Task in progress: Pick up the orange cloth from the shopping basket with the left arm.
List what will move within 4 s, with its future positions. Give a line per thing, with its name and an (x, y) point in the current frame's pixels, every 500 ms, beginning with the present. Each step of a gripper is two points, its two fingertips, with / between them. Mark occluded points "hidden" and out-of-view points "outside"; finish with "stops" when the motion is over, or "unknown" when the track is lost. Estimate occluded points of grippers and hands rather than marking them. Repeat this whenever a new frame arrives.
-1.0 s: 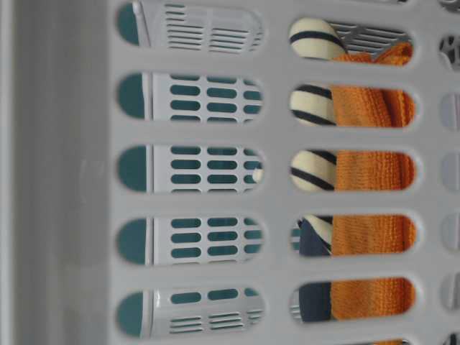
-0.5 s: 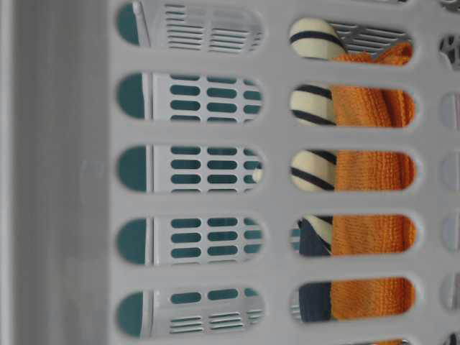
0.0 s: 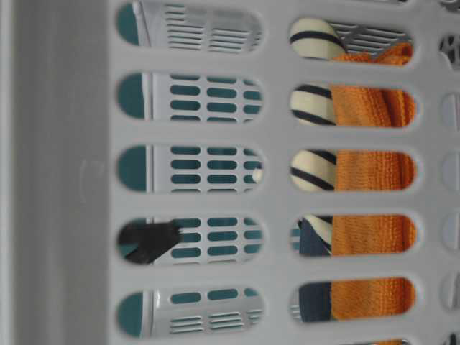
orange cloth: (377, 196) (377, 196) (370, 196) (239, 171) (104, 181) (77, 187) (81, 187) (86, 189) (94, 191)
robot gripper: (183, 234)/(178, 224) (335, 183)/(305, 207) (374, 181)/(361, 202) (213, 159)/(209, 170) outside outside outside outside outside

